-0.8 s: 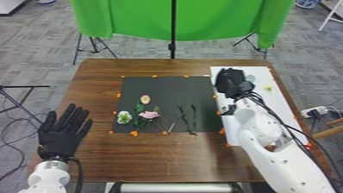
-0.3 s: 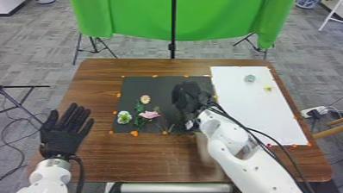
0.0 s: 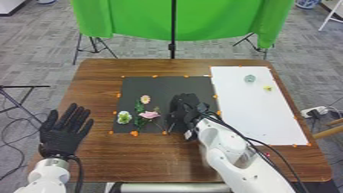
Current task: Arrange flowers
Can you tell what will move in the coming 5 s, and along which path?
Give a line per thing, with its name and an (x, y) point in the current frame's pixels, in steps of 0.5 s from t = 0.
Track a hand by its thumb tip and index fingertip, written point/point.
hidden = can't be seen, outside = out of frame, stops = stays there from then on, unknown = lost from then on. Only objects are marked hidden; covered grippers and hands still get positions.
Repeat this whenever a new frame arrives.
small yellow flower: (267, 88) (267, 88) (267, 88) (267, 88) (266, 90) (241, 89) (200, 91) (184, 96) (186, 101) (188, 105) (189, 106)
right hand: (174, 117)/(171, 113) (171, 115)/(166, 104) (202, 94)/(203, 80) (259, 87)/(261, 74) (268, 90)/(268, 83) (242, 91)/(241, 86) (202, 93)/(199, 88) (198, 93)/(196, 85) (218, 87)/(218, 76) (238, 82)/(240, 67) (247, 84)/(244, 71)

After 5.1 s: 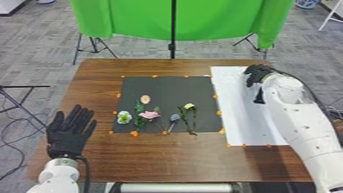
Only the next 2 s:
pale teal flower: (250, 78) (248, 80) (225, 96) (203, 114) (203, 114)
right hand: (248, 85)/(244, 73) (249, 83)/(247, 78) (225, 98)/(224, 93) (205, 117)/(200, 109) (204, 118)/(198, 108)

